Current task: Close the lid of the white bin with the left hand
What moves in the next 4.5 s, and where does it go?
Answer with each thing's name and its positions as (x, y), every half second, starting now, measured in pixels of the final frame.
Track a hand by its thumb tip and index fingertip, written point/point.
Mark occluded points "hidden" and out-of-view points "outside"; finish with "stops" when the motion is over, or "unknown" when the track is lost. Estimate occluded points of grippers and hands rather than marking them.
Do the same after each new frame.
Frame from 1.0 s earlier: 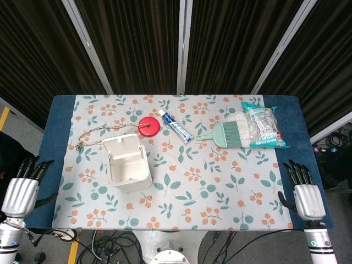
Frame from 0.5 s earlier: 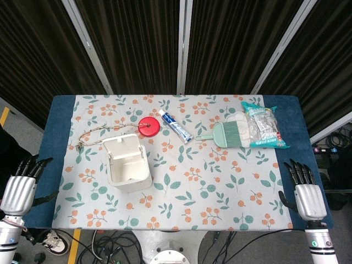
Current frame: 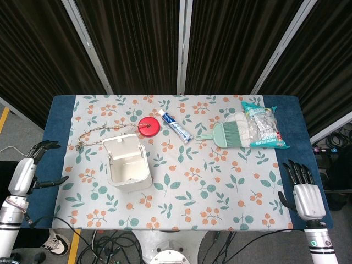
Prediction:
left robot hand: (69, 177)/(61, 146) (93, 143)/(100, 127) (111, 149)/(119, 134) (113, 163)/(120, 143) (112, 182)/(121, 162) (114, 194)/(120, 171) (122, 199)/(124, 171) (118, 196)/(118, 167) (89, 187)/(86, 155) (49, 191)/(51, 161)

